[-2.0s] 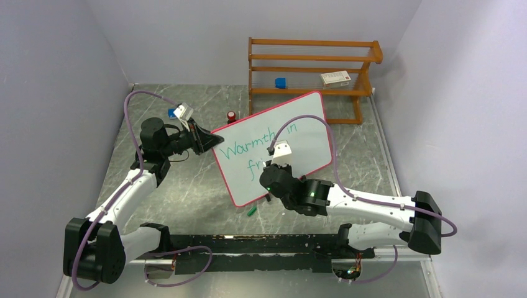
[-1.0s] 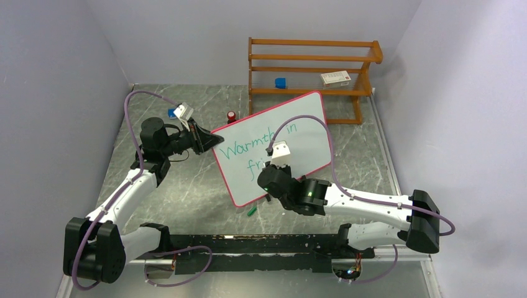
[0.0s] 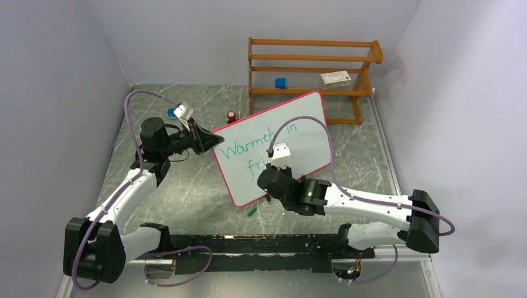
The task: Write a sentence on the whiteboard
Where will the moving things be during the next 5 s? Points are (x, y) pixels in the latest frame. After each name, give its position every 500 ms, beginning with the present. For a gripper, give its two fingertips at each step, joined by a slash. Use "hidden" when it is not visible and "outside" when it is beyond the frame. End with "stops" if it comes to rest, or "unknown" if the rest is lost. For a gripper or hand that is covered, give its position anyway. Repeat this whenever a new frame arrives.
white marker with green ink: (265, 171) (270, 169) (271, 166) (272, 165) (273, 165) (273, 165) (272, 163) (271, 165) (272, 166) (274, 168) (279, 166)

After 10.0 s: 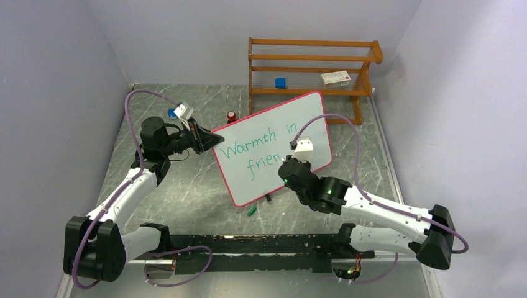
robot's right gripper: (287, 168)/(289, 167) (289, 166)/(291, 166) (287, 163)/(289, 163) (287, 163)/(289, 163) (286, 162)/(288, 161) (285, 162)/(287, 162) (286, 166)/(288, 166) (288, 168)/(290, 167) (289, 164)/(291, 164) (287, 156)/(289, 156) (286, 156)/(288, 155)

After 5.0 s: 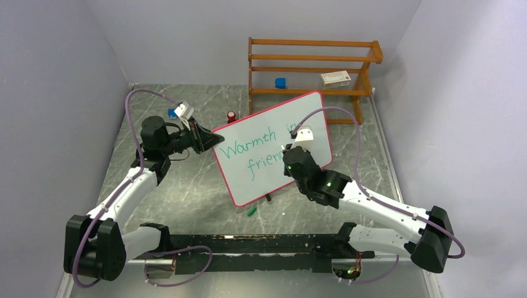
white marker with green ink: (288, 153) (291, 157) (293, 160) (294, 161) (297, 160) (298, 157) (296, 155) (296, 154) (294, 154) (294, 156) (297, 159)
robot's right gripper: (286, 156)/(288, 155) (289, 161)/(291, 161) (289, 164)/(292, 164) (291, 166)/(293, 166) (295, 163)/(297, 163) (295, 160)/(297, 160) (294, 158)/(296, 158) (294, 158)/(296, 157) (292, 157)/(294, 157) (291, 160)/(293, 159) (296, 163)/(298, 163)

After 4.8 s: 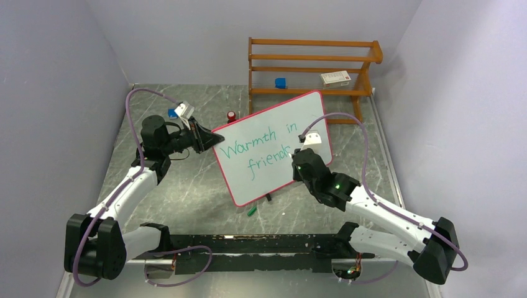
robot's right gripper: (294, 162)/(296, 162) (295, 164)/(297, 164) (294, 165)/(296, 165) (298, 164)/(300, 163) (300, 157)/(302, 157) (296, 152)/(298, 152) (295, 150)/(297, 150) (297, 157)/(299, 157) (298, 162)/(300, 162) stops

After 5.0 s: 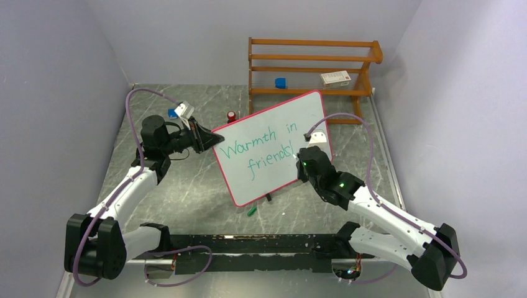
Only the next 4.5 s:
white marker with green ink: (301, 158) (301, 155) (302, 153) (304, 154) (306, 156) (307, 155) (306, 150) stops
robot's right gripper: (299, 163)/(301, 163) (299, 160)/(301, 159) (299, 156)/(301, 156) (301, 155)/(303, 155) (302, 161)/(305, 161) (304, 158)/(306, 158) (302, 152)/(305, 152) stops

